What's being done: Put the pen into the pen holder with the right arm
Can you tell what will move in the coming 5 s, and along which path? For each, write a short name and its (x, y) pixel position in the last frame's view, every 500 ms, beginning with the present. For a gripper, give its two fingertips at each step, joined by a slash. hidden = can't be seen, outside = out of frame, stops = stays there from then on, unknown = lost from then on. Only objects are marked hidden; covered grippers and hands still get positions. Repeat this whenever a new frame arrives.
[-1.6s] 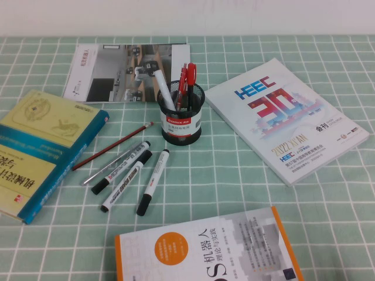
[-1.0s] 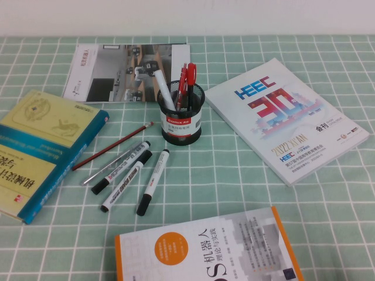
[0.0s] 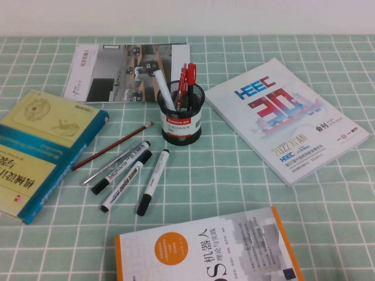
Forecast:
white marker with black cap: (154, 182) (154, 182) (154, 182) (154, 182) (154, 182) (154, 182) (154, 182) (154, 183) (159, 181) (157, 158) (147, 94)
black robot gripper: outside outside outside (349, 223)/(353, 208) (284, 191)/(287, 167) (230, 185)/(236, 165) (191, 186)/(205, 174) (153, 187)/(175, 184) (153, 185)/(166, 185) (152, 164)/(164, 163) (142, 107)/(155, 101)

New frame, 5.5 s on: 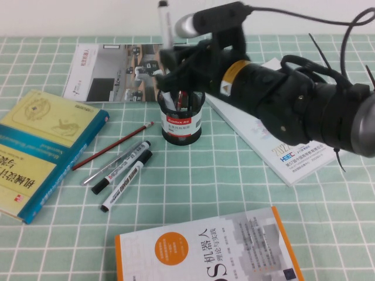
white marker with black cap: (168, 48) (182, 57) (178, 85) (174, 112) stops
black robot gripper: (157, 81)/(162, 56) (173, 87)/(175, 61) (169, 101)/(168, 73) (166, 115)/(161, 85) (180, 82)/(186, 56) (257, 116)/(261, 82) (320, 200)/(321, 156) outside outside outside outside

